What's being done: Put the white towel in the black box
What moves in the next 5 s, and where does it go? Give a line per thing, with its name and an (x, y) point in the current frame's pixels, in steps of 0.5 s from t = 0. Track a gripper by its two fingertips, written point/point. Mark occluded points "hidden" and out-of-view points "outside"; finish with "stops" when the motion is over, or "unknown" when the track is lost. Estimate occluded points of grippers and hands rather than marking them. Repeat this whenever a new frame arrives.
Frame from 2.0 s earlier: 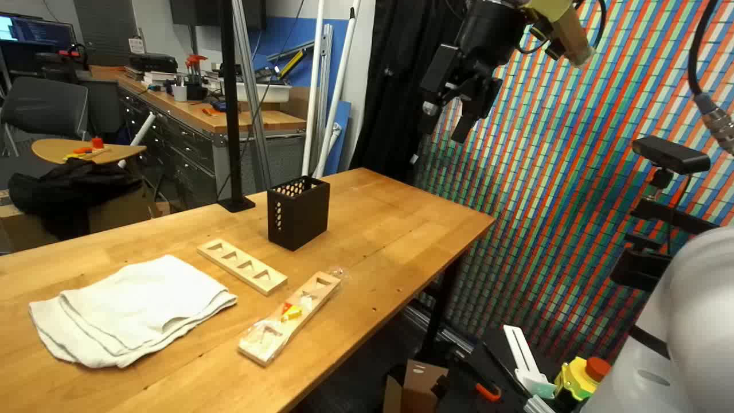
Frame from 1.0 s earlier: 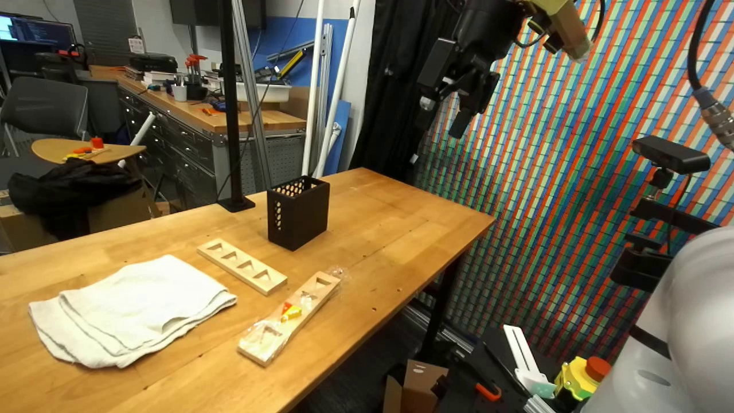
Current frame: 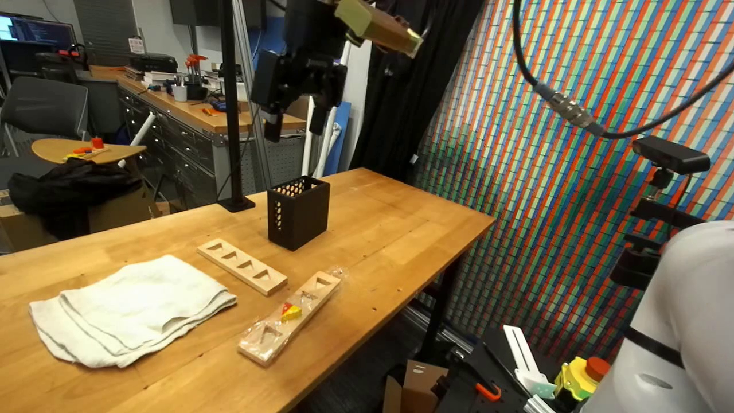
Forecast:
white towel: (131, 310) (131, 310) (131, 310) (131, 310) (131, 310) (131, 310) (132, 307) (135, 302) (150, 288) (177, 258) (219, 213)
gripper: (313, 132)/(273, 139) (246, 147)/(201, 163) (193, 171)/(147, 193) (182, 204)/(142, 228) (183, 244)/(146, 271) (187, 268)/(152, 297) (188, 273)/(153, 301) (183, 270)/(165, 284) (188, 255)/(184, 258) (193, 220)/(190, 222) (212, 173)/(209, 174)

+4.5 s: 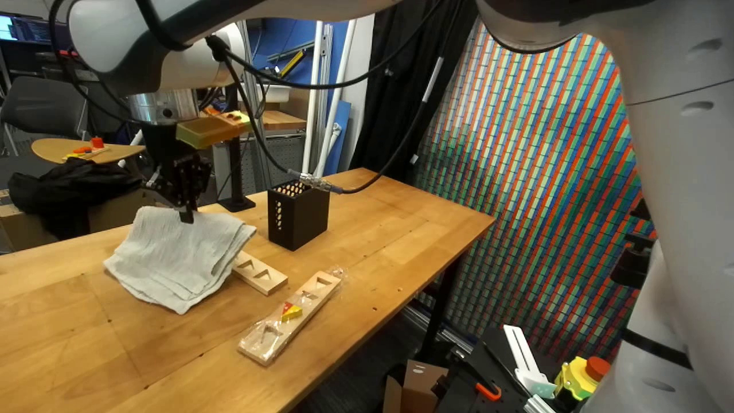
white towel: (179, 256) (222, 210) (265, 163) (289, 139) (304, 127) (300, 139) (297, 151) (297, 163) (297, 175) (298, 181) (298, 181)
gripper: (194, 217)/(191, 219) (215, 170)/(211, 172) (270, 128)/(268, 129) (318, 92)/(317, 93) (312, 89)/(311, 90) (313, 109)/(312, 109) (302, 126)/(301, 127) (295, 146)/(293, 146) (295, 165)/(293, 166) (308, 173)/(306, 174) (304, 180)/(302, 180)

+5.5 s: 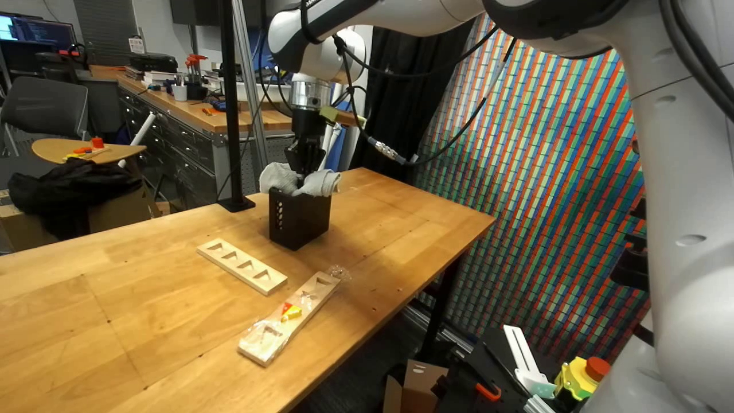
white towel: (299, 182) (302, 184) (308, 188) (313, 188) (316, 188) stops
black perforated box: (299, 213) (303, 215) (310, 216) (314, 214) (317, 213) stops
gripper: (307, 189)/(305, 189) (308, 198)/(306, 199) (310, 211)/(308, 211) (323, 201)/(317, 203) (332, 170)/(318, 174) (332, 155)/(326, 157) (332, 156)/(331, 157) (332, 172)/(331, 172) (323, 178)/(322, 178) (319, 188)/(318, 188) (324, 195)/(323, 195)

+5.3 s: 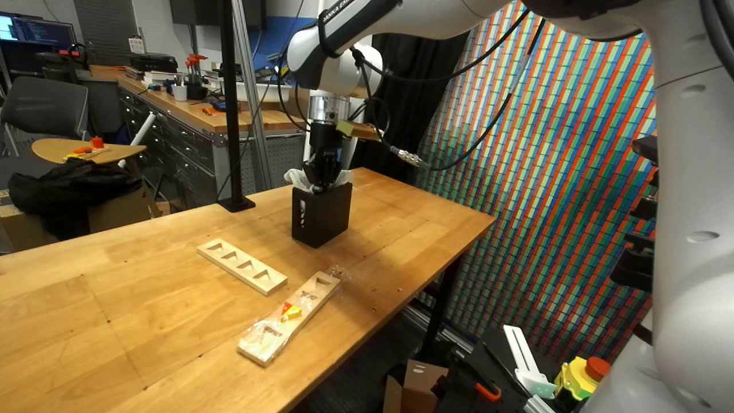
gripper: (323, 201)/(322, 201) (319, 214)/(318, 214) (318, 211)/(317, 212) (327, 173)/(326, 173) (312, 156)/(311, 157) (304, 152)/(304, 153) (296, 156)/(295, 156) (293, 148)/(292, 148) (288, 156)/(287, 157) (281, 169)/(281, 169) (281, 178)/(281, 178)

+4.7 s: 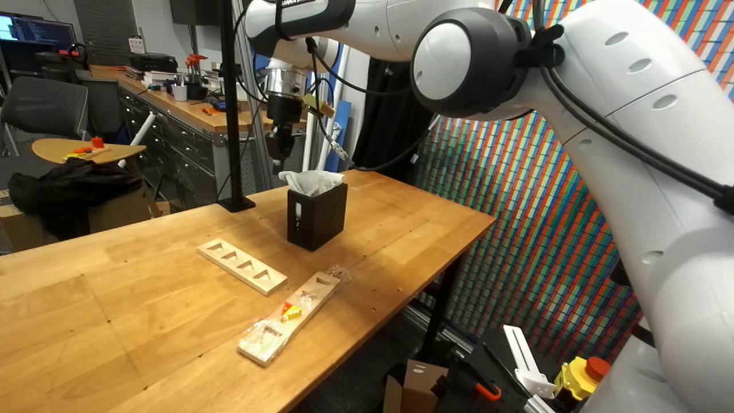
gripper: (281, 175)/(280, 175) (282, 177)/(282, 178) (289, 178)/(289, 178) (293, 181)/(292, 181) (299, 178)/(299, 178) (305, 185)/(304, 185) (306, 186)/(305, 186) (314, 180)/(313, 180) (318, 187)/(317, 187) (314, 189)/(313, 190) (313, 202)/(313, 202)

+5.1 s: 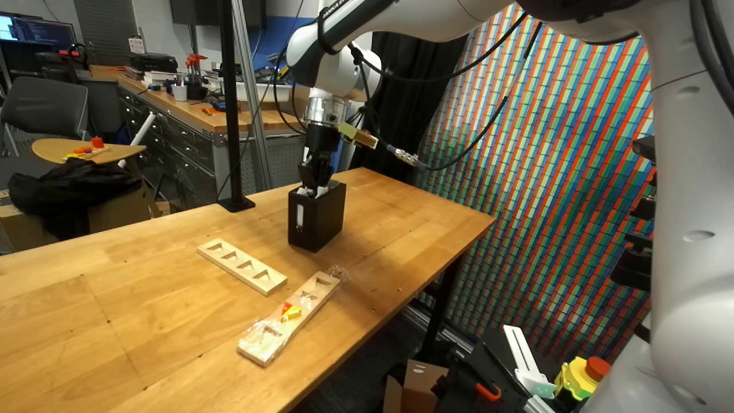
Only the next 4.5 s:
gripper: (314, 205)/(313, 205) (314, 217)/(313, 217) (311, 225)/(310, 225) (311, 226)/(311, 226) (315, 204)/(315, 204) (318, 178)/(317, 178) (314, 175)/(314, 176) (321, 176)/(320, 176) (320, 191)/(319, 191) (315, 214)/(314, 215)

